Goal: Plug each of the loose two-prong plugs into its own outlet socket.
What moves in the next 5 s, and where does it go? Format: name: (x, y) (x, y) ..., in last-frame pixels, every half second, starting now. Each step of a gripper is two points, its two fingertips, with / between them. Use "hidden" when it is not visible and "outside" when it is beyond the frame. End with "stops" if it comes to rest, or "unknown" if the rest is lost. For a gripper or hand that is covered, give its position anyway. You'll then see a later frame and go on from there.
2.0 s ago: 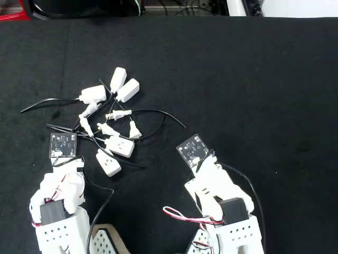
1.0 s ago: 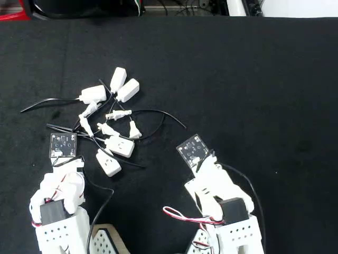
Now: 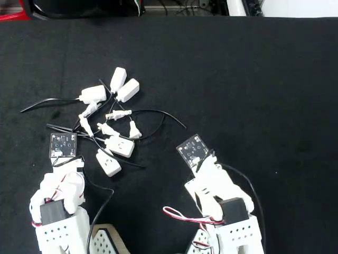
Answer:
left gripper: (71, 167)/(66, 167) (71, 167)/(66, 167) (71, 167)/(66, 167) (71, 167)/(66, 167) (71, 152)/(64, 151) (72, 133)/(61, 131) (97, 102)/(78, 86) (96, 106)/(87, 82) (97, 114)/(89, 85) (98, 112)/(91, 86) (100, 104)/(92, 87)

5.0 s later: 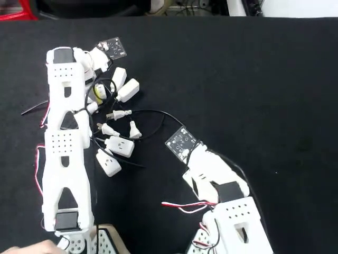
white outlet socket with black cord: (93, 94) (95, 95) (93, 91) (88, 102) (88, 147) (92, 187) hidden hidden hidden hidden (90, 173)
left gripper: (100, 104)/(92, 87) (101, 103)/(91, 89) (100, 96)/(87, 85) (95, 105)/(81, 95) (96, 147)/(81, 138) (96, 194)/(83, 180) (95, 195)/(82, 181) (99, 187)/(80, 169) (97, 186)/(78, 163) (95, 182)/(72, 163) (90, 174)/(60, 160)
right gripper: (194, 171)/(199, 167) (194, 171)/(199, 167) (194, 171)/(199, 167) (195, 169)/(200, 165) (196, 166)/(202, 162) (170, 142)/(176, 137) (142, 126)/(152, 118) (133, 129)/(146, 119) (134, 126)/(147, 116) (136, 125)/(148, 116) (130, 140)/(140, 131)

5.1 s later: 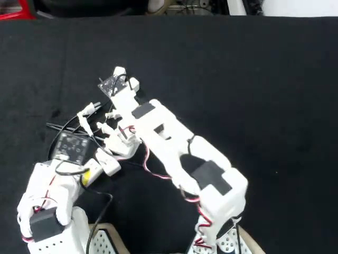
white two-prong plug with black cord: (135, 136) (139, 143) (144, 150) (146, 155) hidden hidden hidden hidden hidden hidden hidden
white two-prong plug with black cord: (119, 113) (120, 114) (120, 115) (121, 115) (121, 116) (122, 116) (126, 111) (132, 102) (131, 101) stops
white two-prong plug with black cord: (108, 129) (111, 131) (114, 132) (116, 132) (117, 131) (118, 130) (131, 127) (150, 124) (154, 123) (157, 123) hidden
left gripper: (89, 173)/(58, 160) (90, 170)/(58, 159) (91, 168)/(57, 158) (92, 167)/(57, 158) stops
right gripper: (129, 143)/(138, 134) (145, 139)/(153, 132) (161, 135)/(167, 130) (168, 134)/(174, 130) (164, 138)/(169, 134) (160, 141)/(164, 137) (172, 133)/(177, 129) (195, 120)/(201, 117) (195, 128)/(204, 123) (195, 135)/(207, 128) (176, 165)/(187, 155)

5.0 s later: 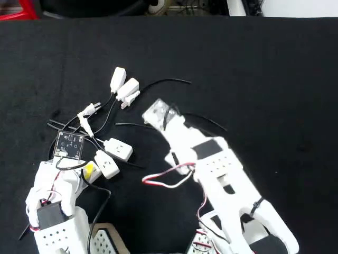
white two-prong plug with black cord: hidden hidden (176, 167) (176, 167) (176, 166) (178, 166) (179, 164) (169, 147) (148, 125) (156, 126) (156, 123)
left gripper: (91, 165)/(58, 156) (91, 165)/(58, 156) (91, 165)/(58, 156) (91, 165)/(58, 156) (91, 165)/(58, 156) (91, 165)/(58, 156) (91, 165)/(58, 156) (92, 165)/(59, 155) (95, 162)/(61, 152) (109, 155)/(75, 143) (132, 142)/(98, 130)
right gripper: (176, 165)/(187, 155) (173, 182)/(184, 170) (169, 167)/(182, 157) (170, 156)/(185, 148) (169, 163)/(183, 153) (172, 168)/(183, 159) (174, 165)/(183, 159) (164, 149)/(174, 143) (139, 128)/(151, 119) (145, 121)/(159, 117) (145, 118)/(157, 115)

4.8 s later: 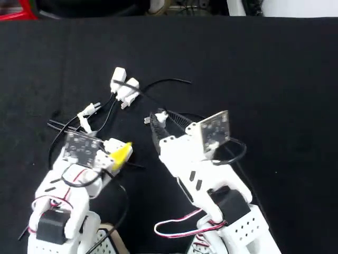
white two-prong plug with black cord: (162, 119) (147, 129) (138, 139) (133, 150) (129, 153) (116, 156) hidden hidden hidden hidden hidden
left gripper: (132, 142)/(97, 131) (132, 142)/(100, 128) (129, 139)/(98, 125) (122, 133)/(87, 125) (99, 139)/(63, 135) (60, 161)/(27, 162) (57, 171)/(25, 171) (59, 174)/(27, 173) (61, 176)/(29, 174) stops
right gripper: (151, 113)/(164, 110) (136, 125)/(147, 122) (125, 135)/(134, 132) (121, 144)/(128, 139) (118, 149)/(126, 144) (106, 162)/(112, 154) (95, 171)/(101, 163) (94, 173)/(100, 165) (92, 170)/(98, 162) (91, 166)/(97, 158) (94, 167)/(101, 158)

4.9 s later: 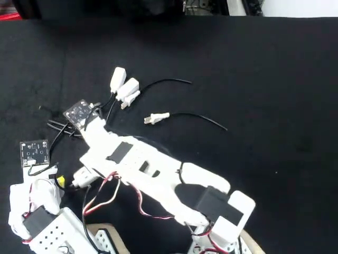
white outlet socket with black cord: (86, 175) (86, 177) (88, 181) (89, 190) (93, 195) (97, 200) (97, 200) (98, 198) (99, 197) (99, 197) hidden
white outlet socket with black cord: hidden hidden (118, 149) (118, 149) (118, 149) (118, 149) (120, 145) (123, 141) stops
left gripper: (62, 177)/(30, 175) (62, 177)/(30, 175) (62, 177)/(30, 175) (62, 177)/(30, 175) (63, 178)/(30, 175) (64, 178)/(31, 176) (64, 178)/(31, 176) (61, 175)/(29, 174) (60, 175)/(27, 174) (91, 186)/(58, 175) (97, 183)/(68, 168)
right gripper: (95, 166)/(101, 157) (93, 172)/(100, 164) (93, 177)/(99, 169) (95, 182)/(100, 173) (97, 191)/(104, 172) (100, 200)/(107, 171) (100, 199)/(109, 166) (102, 185)/(115, 155) (220, 166)/(246, 158) (234, 161)/(257, 161) (230, 163)/(253, 162)

